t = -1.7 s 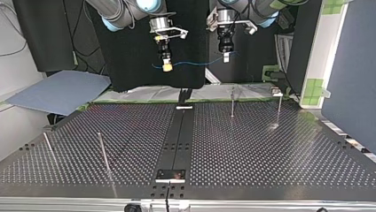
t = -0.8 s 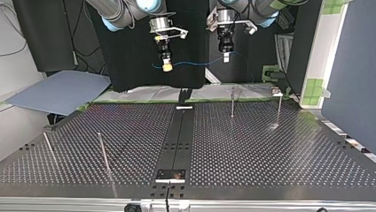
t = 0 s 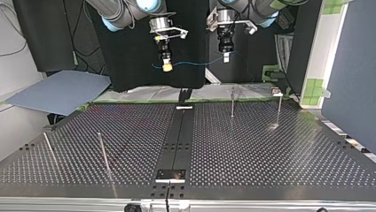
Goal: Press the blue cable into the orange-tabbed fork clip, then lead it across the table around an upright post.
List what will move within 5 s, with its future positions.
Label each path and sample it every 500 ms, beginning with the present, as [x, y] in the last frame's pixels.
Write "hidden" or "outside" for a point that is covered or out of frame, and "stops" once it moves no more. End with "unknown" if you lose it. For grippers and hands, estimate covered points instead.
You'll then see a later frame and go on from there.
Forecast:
blue cable: [205, 64] [205, 64] [205, 64] [205, 64] [205, 64] [205, 64] [205, 64] [205, 64] [205, 62] [205, 54] [204, 55]
robot's left gripper: [226, 61] [226, 61] [226, 61] [226, 61] [226, 61] [226, 61] [226, 61] [226, 61] [226, 60] [221, 51] [221, 54]
robot's right gripper: [168, 67] [168, 67] [168, 67] [168, 67] [168, 67] [168, 67] [168, 67] [168, 67] [168, 67] [170, 55] [168, 53]

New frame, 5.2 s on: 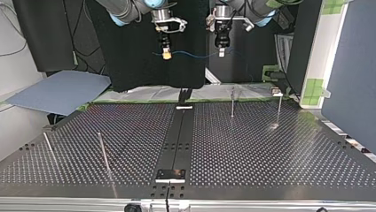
blue cable: [204, 57] [206, 57] [211, 62] [214, 70] [215, 74] [216, 78] [217, 82] [219, 84] [221, 86] [223, 88] [222, 93]
robot's left gripper: [222, 56] [230, 56] [239, 54] [240, 69] [241, 74] [244, 78] [241, 82] [242, 87] [245, 90] [247, 93] [249, 99]
robot's right gripper: [168, 55] [169, 59] [173, 67] [177, 71] [178, 75] [177, 81] [176, 85] [182, 85] [185, 86] [185, 88] [183, 94]

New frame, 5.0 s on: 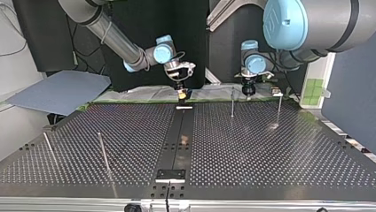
robot's left gripper: [249, 99] [251, 104] [250, 104] [250, 103] [247, 100] [245, 91] [244, 91] [242, 86] [242, 86] [239, 86] [236, 85]
robot's right gripper: [183, 94] [178, 99] stops

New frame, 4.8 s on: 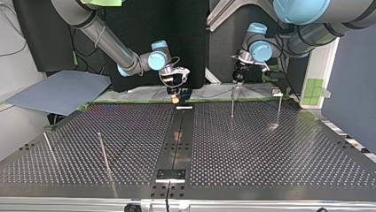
robot's left gripper: [237, 86] [236, 85] [231, 86] [221, 87] [221, 87] [220, 86] [219, 90] [222, 95] stops

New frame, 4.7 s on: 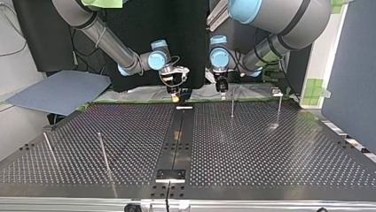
blue cable: [214, 95] [213, 96] [212, 97] [210, 99] [205, 102] [202, 107] [199, 114] [196, 120] [190, 129] [186, 139] [167, 148]
robot's left gripper: [223, 97] [223, 96] [221, 96] [212, 99] [206, 104] [203, 110] [202, 118] [201, 125] [199, 134] [195, 146] [184, 154]
robot's right gripper: [176, 97] [176, 97] [176, 97] [171, 104] [167, 113] [164, 120] [161, 125] [156, 131] [147, 139] [141, 143] [123, 151]

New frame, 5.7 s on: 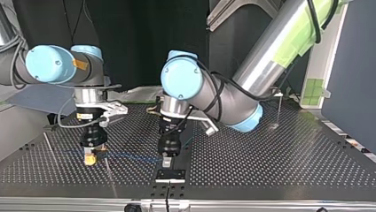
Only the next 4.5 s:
blue cable: [143, 158] [125, 154] [112, 165] [99, 166] [96, 161] [103, 156] [109, 153] [115, 150] [117, 149] [117, 148]
robot's left gripper: [167, 166] [150, 157] [140, 171] [130, 166] [130, 159] [133, 154] [137, 149] [138, 150] [142, 146] [145, 148]
robot's right gripper: [94, 157] [78, 157] [60, 159] [46, 159] [45, 157] [49, 153] [64, 145] [77, 137] [80, 135] [82, 130]

